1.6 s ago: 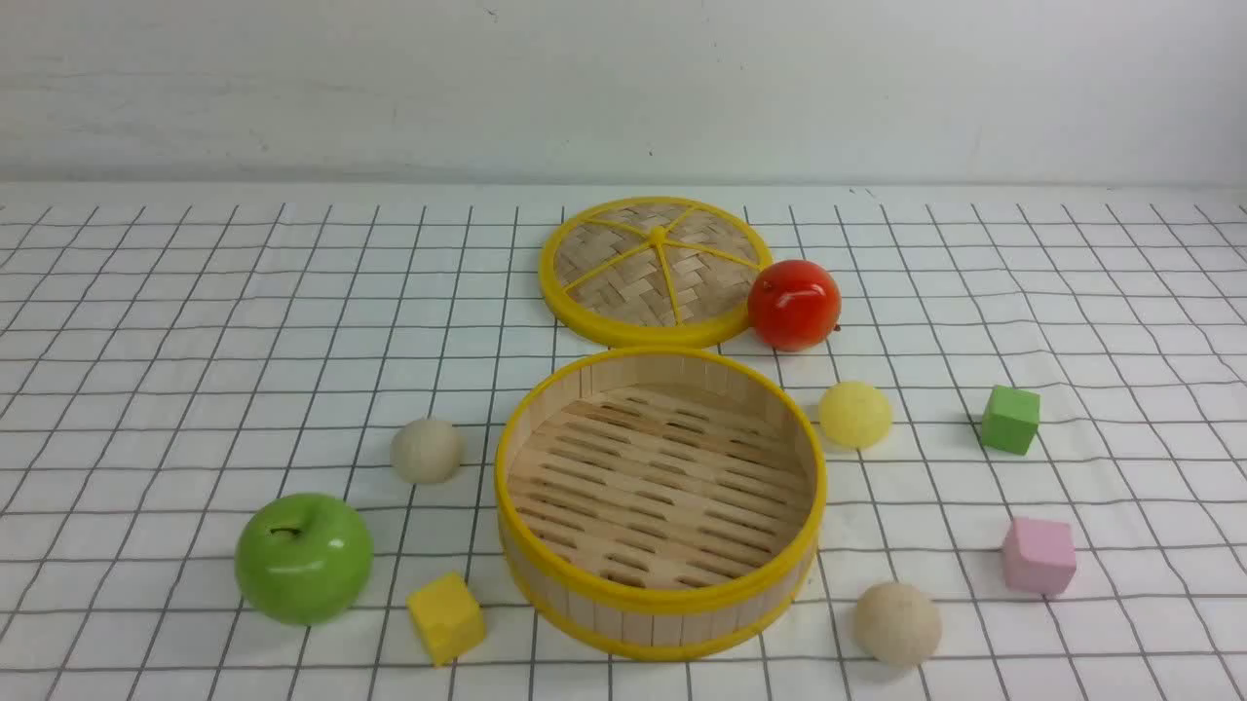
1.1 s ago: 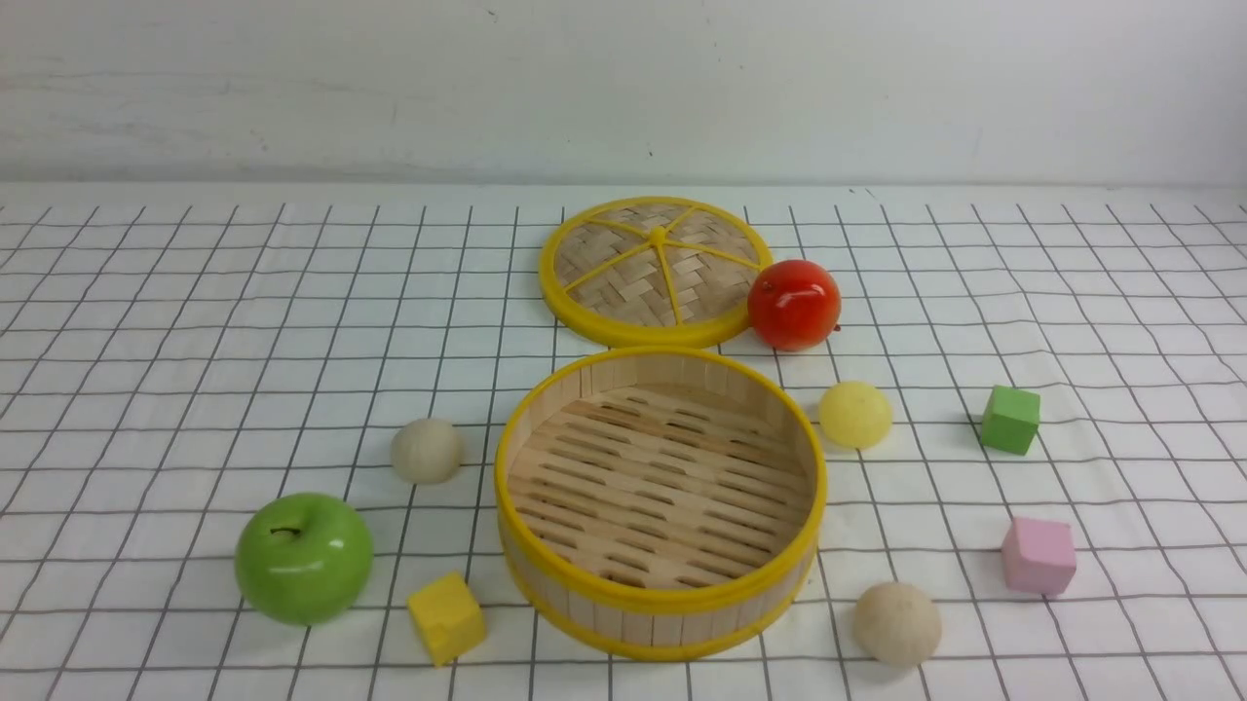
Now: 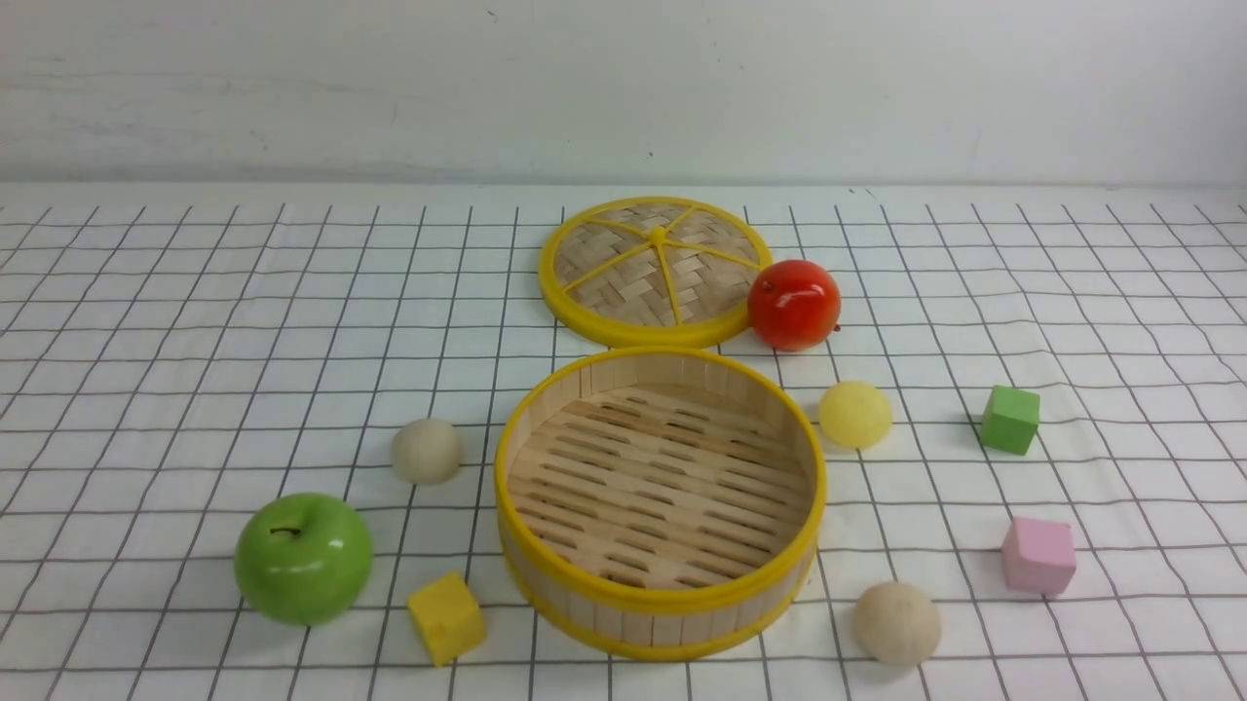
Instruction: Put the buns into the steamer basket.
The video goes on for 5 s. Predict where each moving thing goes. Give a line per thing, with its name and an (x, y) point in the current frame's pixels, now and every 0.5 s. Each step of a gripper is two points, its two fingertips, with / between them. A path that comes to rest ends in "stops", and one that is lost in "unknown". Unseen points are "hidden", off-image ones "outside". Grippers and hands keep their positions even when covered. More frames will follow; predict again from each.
white bun: (427, 450) (427, 450) (427, 450) (425, 445) (424, 440) (467, 442) (542, 448) (588, 451) stops
robot's left gripper: outside (72, 407)/(119, 386) (308, 412)/(349, 408) (402, 408)/(437, 409) (424, 444)/(434, 445) (473, 336)/(474, 336) (580, 413)/(598, 413) (526, 351)/(575, 352) (214, 319)/(219, 320) (130, 564)/(130, 564) (62, 448)/(62, 448)

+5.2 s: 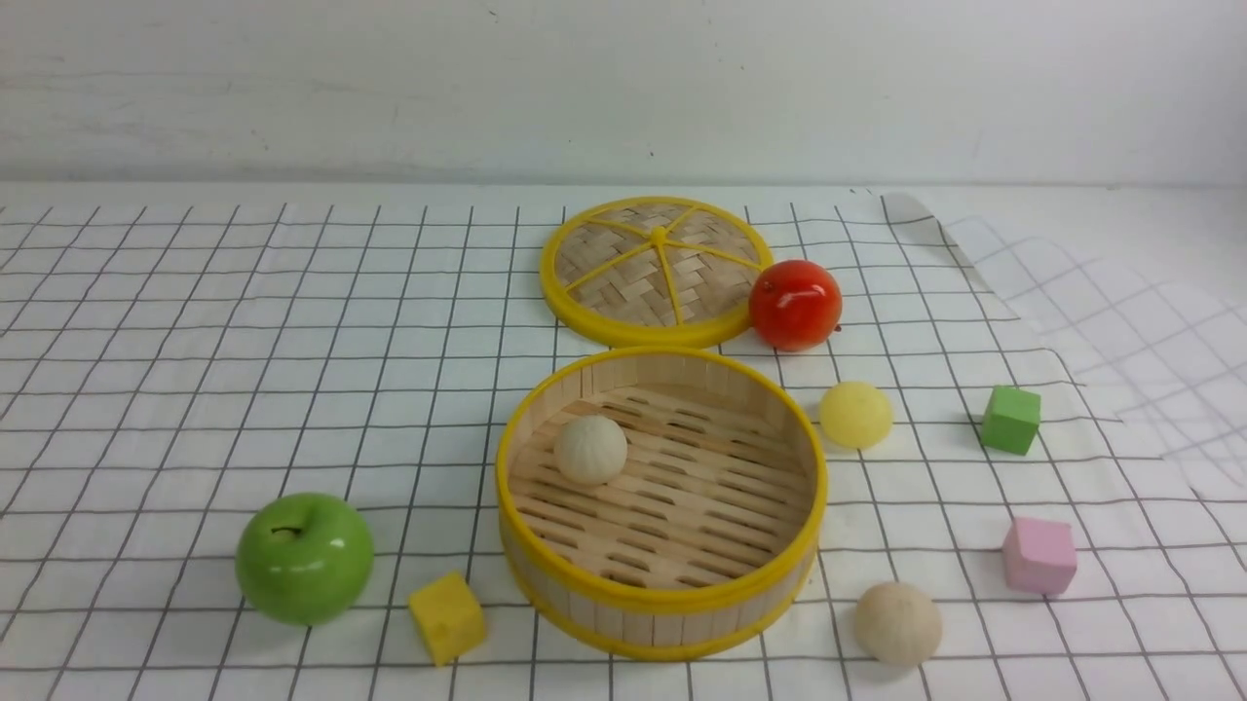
white bun: (896, 623) (896, 623) (896, 623) (896, 623) (895, 622) (892, 621) (890, 620) (897, 625) (908, 626) (834, 463) (707, 505)
robot's right gripper: outside outside outside outside outside (942, 578)/(981, 565) (900, 609)/(943, 597) (875, 583)/(919, 573) (888, 615)/(899, 611) (866, 409)/(870, 408) (670, 518)/(688, 510)

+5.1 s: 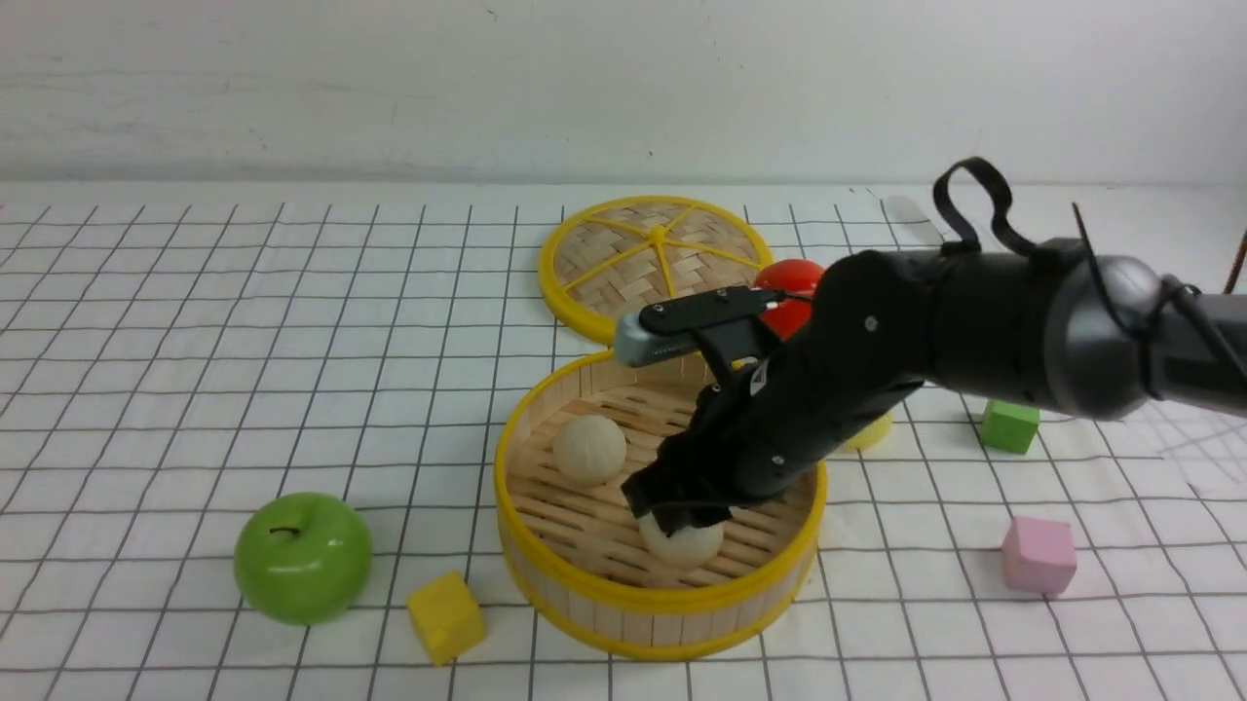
yellow bun: (853, 415) (853, 415) (853, 415) (833, 402) (783, 372) (733, 341) (694, 424) (686, 440) stops
robot's right gripper: (660, 517)/(691, 504) (812, 348)/(875, 323) (855, 386)/(890, 378) (843, 405)/(866, 401) (860, 381)/(861, 381) (746, 314)/(746, 314) (680, 405)/(712, 395) (965, 140)/(1007, 125) (1171, 324)/(1171, 324) (1181, 492)/(1182, 492) outside

